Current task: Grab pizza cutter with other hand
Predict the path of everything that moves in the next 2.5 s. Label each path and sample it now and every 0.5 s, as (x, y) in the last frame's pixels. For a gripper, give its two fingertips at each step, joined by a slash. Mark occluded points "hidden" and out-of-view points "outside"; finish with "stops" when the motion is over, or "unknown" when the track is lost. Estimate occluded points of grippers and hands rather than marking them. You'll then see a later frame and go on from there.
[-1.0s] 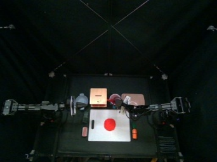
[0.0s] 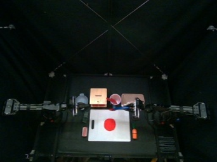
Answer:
blue and red pizza cutter: (118, 109) (115, 111) (111, 112) (108, 114) (106, 115) (107, 116)
left gripper: (88, 105)/(88, 107) (91, 107)/(91, 109) (94, 109)/(94, 112) (97, 111)/(97, 115) (102, 114)/(102, 118) (103, 115)/(103, 118)
right gripper: (122, 108)/(122, 109) (118, 109)/(118, 111) (114, 111)/(114, 113) (111, 113)/(111, 115) (108, 114)/(108, 116) (108, 115)/(108, 117)

